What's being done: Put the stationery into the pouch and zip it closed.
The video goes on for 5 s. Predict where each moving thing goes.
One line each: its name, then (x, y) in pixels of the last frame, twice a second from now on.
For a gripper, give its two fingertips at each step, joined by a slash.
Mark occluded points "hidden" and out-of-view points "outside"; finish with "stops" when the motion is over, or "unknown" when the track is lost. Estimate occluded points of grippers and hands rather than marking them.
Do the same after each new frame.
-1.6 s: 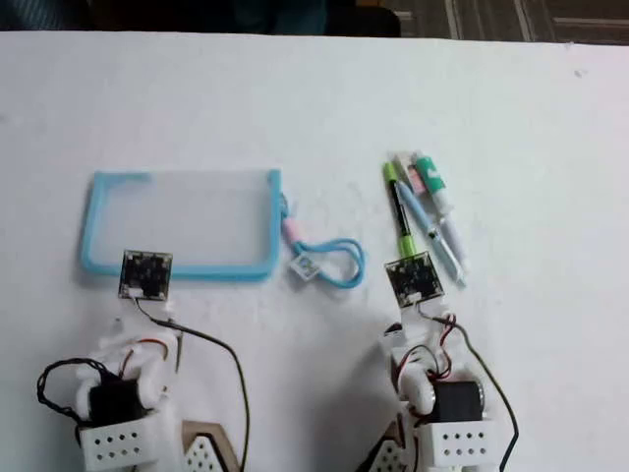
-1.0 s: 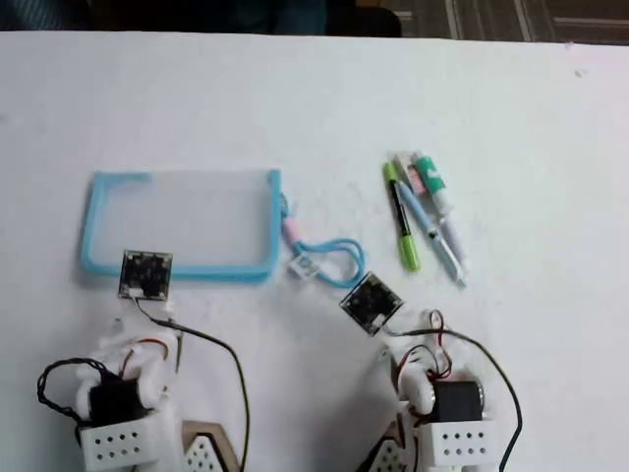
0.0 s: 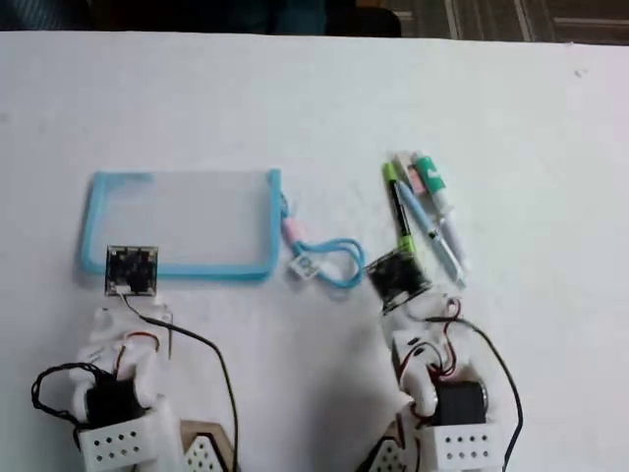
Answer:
translucent zip pouch with blue trim: (183, 225) (183, 225) (183, 225) (183, 225) (183, 225) (183, 218) (188, 208) (199, 211) (211, 214) (219, 216) (221, 214)
left gripper: (151, 326)/(140, 325) (142, 324)/(130, 323) (132, 321)/(120, 320) (125, 291)/(113, 290) (120, 253)/(106, 252) (109, 174)/(93, 175) (94, 128)/(77, 129) (96, 144)/(77, 145) (98, 160)/(77, 161) (107, 167)/(81, 168) (126, 158)/(90, 159)
right gripper: (393, 325)/(403, 320) (366, 292)/(380, 283) (339, 259)/(357, 247) (330, 255)/(349, 244) (325, 230)/(342, 221) (314, 101)/(324, 95) (285, 7)/(296, 3) (267, 4)/(278, 2) (249, 2)/(260, 1) (243, 0)/(254, 0) (253, 0)/(263, 0)

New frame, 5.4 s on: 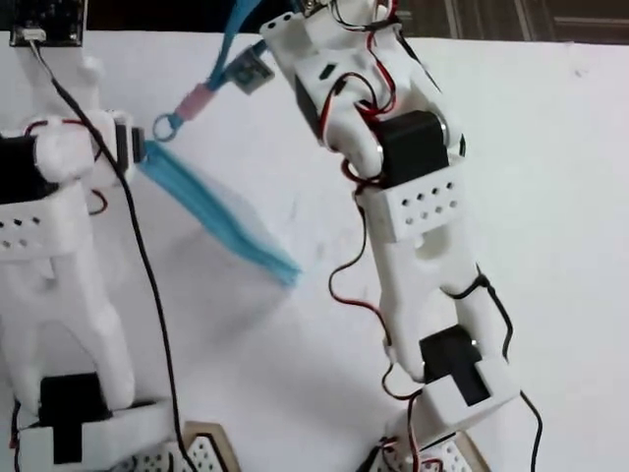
translucent zip pouch with blue trim: (222, 212) (221, 212) (220, 211) (215, 206) (216, 205) (217, 205) (218, 206) (218, 206) (214, 205) (209, 203) (215, 200)
left gripper: (141, 150)/(98, 152) (134, 158)/(91, 159) (127, 165)/(85, 166) (143, 168)/(105, 170) (127, 138)/(84, 144) (131, 121)/(87, 127) (142, 109)/(98, 113) (152, 101)/(108, 103) (153, 111)/(113, 106) (155, 120)/(118, 109) (167, 114)/(130, 104)
right gripper: (260, 0)/(271, 0) (270, 0)/(281, 0) (280, 0)/(291, 0) (282, 0)/(293, 0) (286, 0)/(297, 0) (288, 0)/(298, 0) (288, 0)/(299, 0) (289, 0)/(300, 0) (287, 0)/(298, 0) (286, 0)/(297, 0) (301, 1)/(311, 0)

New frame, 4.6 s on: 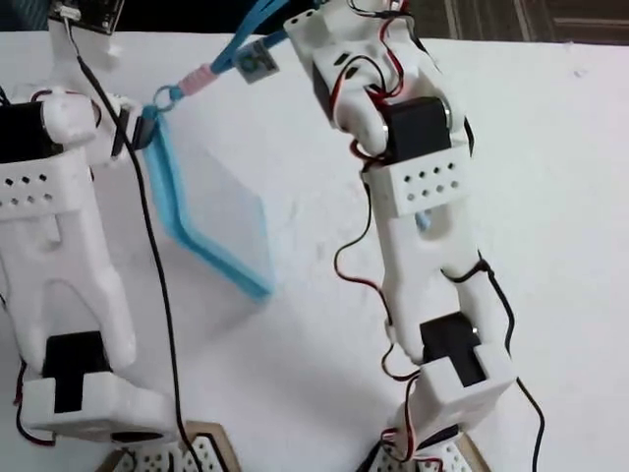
translucent zip pouch with blue trim: (208, 203) (217, 199) (226, 195) (223, 195) (222, 194) (236, 193) (215, 176) (194, 160) (173, 144) (169, 236) (251, 248)
left gripper: (155, 122)/(119, 110) (170, 112)/(132, 102) (185, 101)/(146, 94) (185, 97)/(154, 89) (192, 97)/(180, 93) (218, 95)/(207, 92) (182, 85)/(171, 84) (147, 74)/(135, 75) (111, 64)/(99, 66) (126, 154)/(115, 157) (169, 109)/(94, 124)
right gripper: (286, 0)/(297, 0) (304, 1)/(315, 0) (323, 2)/(333, 0) (326, 2)/(337, 0) (365, 23)/(375, 19) (432, 18)/(443, 16) (421, 13)/(432, 10) (409, 9)/(420, 5) (397, 4)/(409, 0) (291, 40)/(302, 35) (301, 67)/(311, 62)

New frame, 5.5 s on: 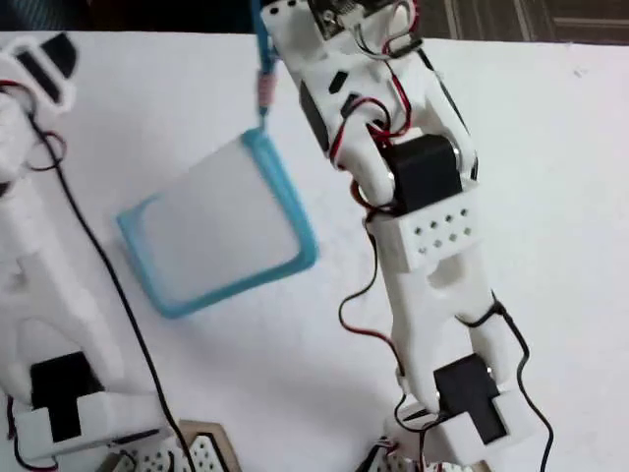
translucent zip pouch with blue trim: (216, 228) (239, 229) (261, 230) (283, 231) (278, 204) (273, 177) (261, 207) (252, 212) (250, 212) (251, 212) (244, 206)
left gripper: (66, 32)/(0, 47) (45, 49)/(0, 61) (23, 65)/(0, 75) (2, 81)/(0, 88) (51, 102)/(20, 118) (100, 124)/(40, 147) (112, 116)/(45, 143) (151, 157)/(78, 180) (186, 190)/(138, 201) (220, 222)/(206, 220) (214, 219)/(205, 215)
right gripper: (263, 0)/(274, 0) (255, 0)/(265, 0) (246, 0)/(256, 0) (237, 0)/(248, 0) (238, 0)/(249, 0) (240, 0)/(250, 0) (220, 0)/(230, 0) (207, 0)/(218, 0) (207, 0)/(218, 0) (211, 0)/(221, 0) (254, 0)/(265, 0)

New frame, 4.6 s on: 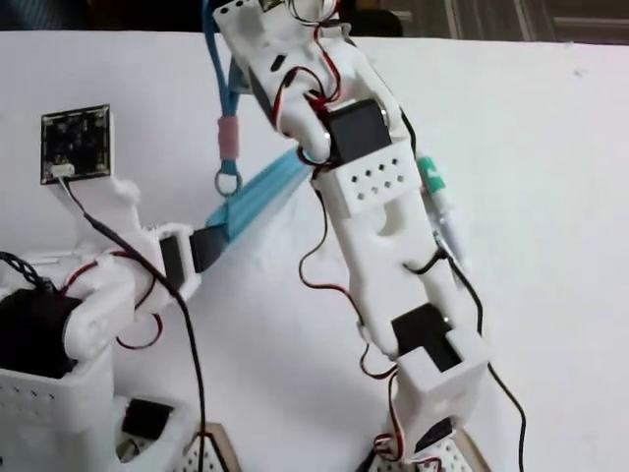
translucent zip pouch with blue trim: (252, 211) (242, 205) (232, 198) (227, 192) (206, 183) (193, 186) (186, 195) (193, 210) stops
left gripper: (227, 228)/(219, 223) (210, 217)/(202, 212) (194, 206)/(184, 202) (180, 193)/(170, 190) (151, 184)/(141, 182) (139, 183)/(129, 182) (134, 188)/(125, 187) (142, 205)/(132, 203) stops
right gripper: (211, 0)/(222, 0) (265, 0)/(276, 0) (318, 0)/(329, 0) (390, 0)/(401, 0) (415, 9)/(426, 6) (377, 73)/(400, 65) (345, 160)/(382, 147) (379, 249)/(420, 234) (376, 213)/(411, 204) (372, 211)/(407, 201) (376, 215)/(410, 204)

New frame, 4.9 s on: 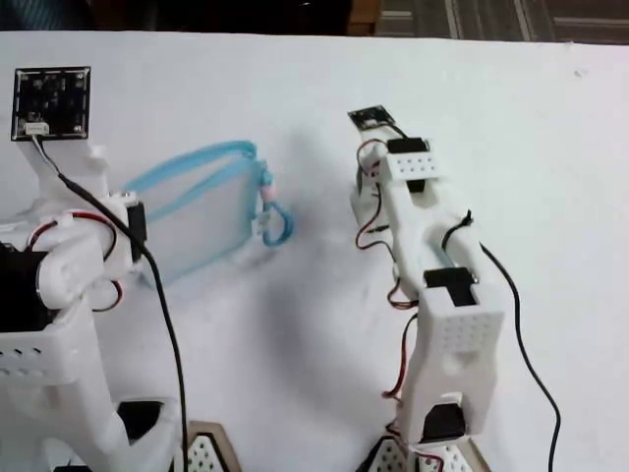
green and black pen: hidden hidden hidden (394, 211) hidden hidden (413, 99) (395, 208) (338, 243) (285, 210) (231, 177)
right gripper: (376, 216)/(410, 206) (375, 210)/(408, 199) (374, 205)/(407, 192) (374, 199)/(405, 185) (380, 181)/(402, 172) (387, 163)/(400, 159) (407, 93)/(419, 92) (388, 173)/(402, 171) (331, 208)/(345, 204) (274, 176)/(289, 170) (218, 144)/(233, 136)

